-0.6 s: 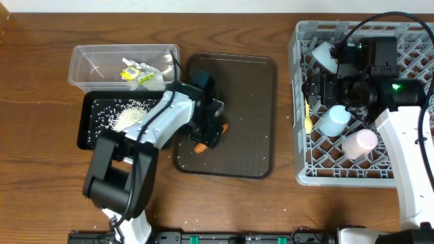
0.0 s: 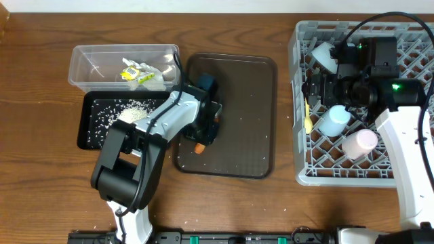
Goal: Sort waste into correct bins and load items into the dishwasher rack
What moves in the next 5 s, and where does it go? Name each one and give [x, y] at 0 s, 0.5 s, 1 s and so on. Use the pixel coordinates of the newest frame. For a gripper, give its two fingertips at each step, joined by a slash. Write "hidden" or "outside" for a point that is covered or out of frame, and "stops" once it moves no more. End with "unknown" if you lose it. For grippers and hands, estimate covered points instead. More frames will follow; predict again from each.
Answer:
orange carrot: [207, 135] [171, 118] [138, 108] [124, 118] [128, 122] stops
robot's left gripper: [201, 141]/[207, 143] [197, 126]/[203, 128] [127, 111]/[132, 108] [127, 126]/[130, 120] [126, 128]/[131, 116] [114, 108]/[125, 78] stops
robot's right gripper: [303, 88]/[337, 87] [303, 88]/[337, 87] [303, 88]/[337, 87] [303, 88]/[337, 87] [302, 89]/[336, 88] [324, 77]/[368, 70] [343, 113]/[394, 103] [335, 120]/[383, 113] [316, 138]/[354, 134] [314, 140]/[351, 136] [314, 140]/[351, 136]

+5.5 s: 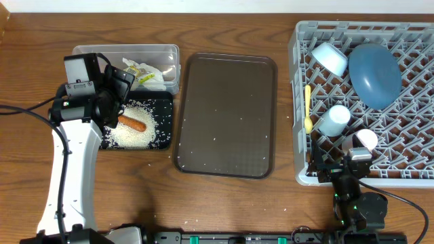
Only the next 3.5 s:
robot's left gripper: [115, 109]/[126, 78] [93, 106]/[102, 72] [99, 147]/[110, 119] [95, 137]/[122, 123] [96, 143]/[130, 132] [100, 146]/[134, 135] stops

